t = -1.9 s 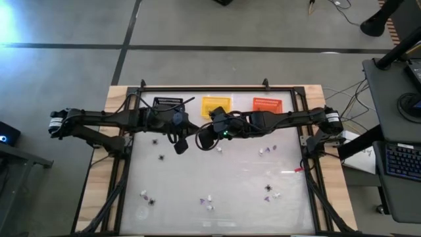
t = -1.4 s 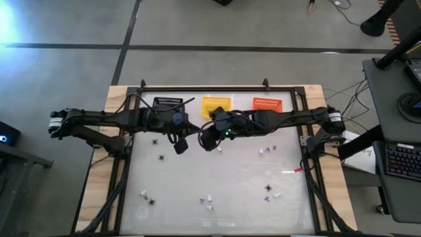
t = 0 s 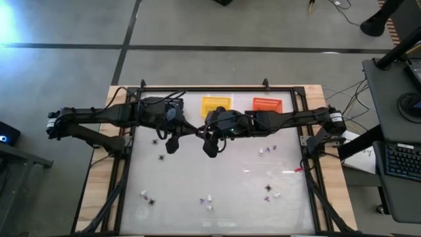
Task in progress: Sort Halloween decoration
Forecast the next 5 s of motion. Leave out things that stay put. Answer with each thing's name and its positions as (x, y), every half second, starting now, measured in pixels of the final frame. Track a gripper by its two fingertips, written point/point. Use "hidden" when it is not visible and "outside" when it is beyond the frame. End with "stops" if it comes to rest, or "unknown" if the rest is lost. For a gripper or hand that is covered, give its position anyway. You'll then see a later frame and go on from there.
robot's left gripper: (198, 132)/(198, 132) (199, 132)/(199, 132) (199, 131)/(199, 133) (197, 128)/(197, 133) (189, 121)/(189, 127) (181, 121)/(181, 126) (173, 115)/(174, 120) (167, 107)/(169, 111) (164, 101)/(166, 105) (162, 102)/(164, 106) (159, 98)/(161, 102)
robot's right gripper: (197, 133)/(198, 129) (198, 132)/(198, 131) (199, 132)/(199, 131) (202, 132)/(202, 131) (216, 125)/(216, 125) (242, 115)/(243, 115) (253, 107)/(253, 106) (264, 105)/(265, 104) (267, 109)/(268, 109) (267, 113)/(268, 112) (262, 111)/(266, 108)

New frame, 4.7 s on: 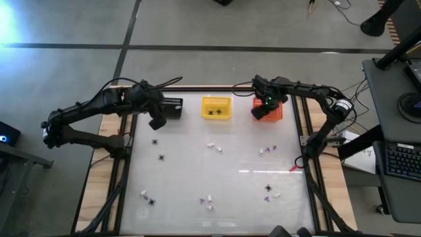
robot's left gripper: (162, 101)/(164, 106) (159, 97)/(161, 101) (160, 104)/(162, 108) (158, 105)/(160, 109) (157, 106)/(159, 110) (152, 104)/(153, 109) (149, 103)/(151, 108) (149, 106)/(151, 111) stops
robot's right gripper: (265, 113)/(268, 111) (261, 108)/(265, 106) (253, 105)/(257, 103) (257, 120)/(261, 117) (259, 134)/(264, 132) (260, 161)/(265, 160) (266, 182)/(271, 182) (271, 193)/(277, 193) (271, 194)/(276, 194) (274, 198)/(280, 198) (275, 197)/(280, 197)

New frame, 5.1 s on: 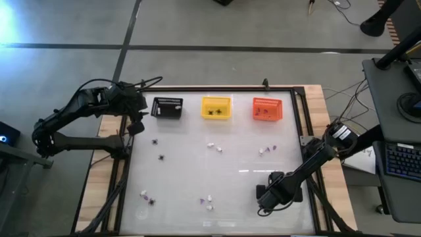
robot's left gripper: (147, 108)/(148, 113) (147, 108)/(148, 113) (145, 107)/(147, 112) (145, 107)/(146, 112) (145, 107)/(146, 111) (145, 106)/(146, 111) (153, 98)/(155, 103) (154, 93)/(157, 97) (157, 93)/(159, 96) (163, 95)/(165, 98) (164, 93)/(165, 95)
robot's right gripper: (275, 197)/(280, 197) (278, 196)/(278, 196) (280, 197)/(280, 197) (259, 182)/(259, 182) (244, 159)/(244, 159) (230, 138)/(230, 138) (221, 118)/(221, 118) (211, 106)/(211, 106) (200, 101)/(200, 101) (187, 95)/(187, 95) (176, 95)/(176, 95)

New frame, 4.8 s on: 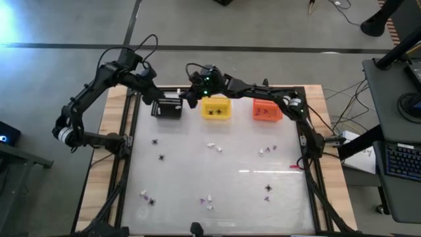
white ghost figurine: (179, 92) (173, 92) (172, 92) (173, 91) (173, 91) hidden hidden hidden hidden (187, 109) (187, 109)
robot's left gripper: (164, 94)/(165, 97) (168, 92)/(169, 94) (171, 92)/(171, 93) (171, 91)/(171, 92) (172, 90)/(172, 91) (173, 89)/(173, 89) (173, 90)/(173, 90) (170, 91)/(170, 91) (167, 87)/(168, 88) (167, 88)/(168, 90) (169, 90)/(170, 92)
robot's right gripper: (180, 95)/(180, 95) (174, 94)/(174, 94) (174, 95)/(174, 95) (174, 95)/(174, 95) (174, 95)/(174, 95) (174, 95)/(174, 95) (174, 94)/(174, 94) (179, 98)/(179, 98) (180, 101)/(181, 99) (193, 102)/(194, 99) (195, 98)/(195, 94)

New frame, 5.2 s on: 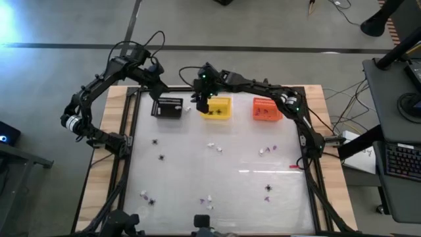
robot's left gripper: (169, 90)/(170, 92) (169, 89)/(170, 91) (169, 88)/(171, 90) (170, 88)/(171, 89) (170, 87)/(171, 88) (170, 87)/(171, 89) (171, 87)/(172, 89) (170, 89)/(171, 91) (171, 91)/(173, 95) (179, 98)/(180, 101) (186, 104)/(187, 107)
robot's right gripper: (192, 101)/(192, 97) (189, 104)/(189, 101) (185, 105)/(185, 102) (187, 108)/(188, 105) (188, 109)/(188, 106) (188, 110)/(188, 106) (189, 110)/(189, 107) (188, 103)/(188, 99) (197, 102)/(198, 98) (208, 90)/(208, 86) (213, 85)/(214, 80)

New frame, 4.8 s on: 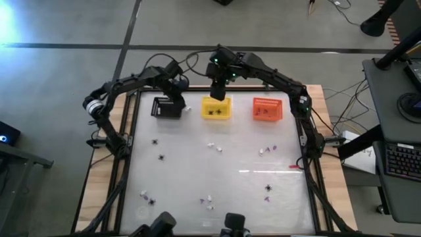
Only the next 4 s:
robot's right gripper: (212, 86)/(213, 81) (214, 87)/(216, 82) (214, 87)/(216, 83) (216, 88)/(217, 84) (216, 88)/(217, 84) (216, 88)/(217, 84) (216, 89)/(218, 84) (216, 89)/(218, 84) (222, 93)/(224, 89)

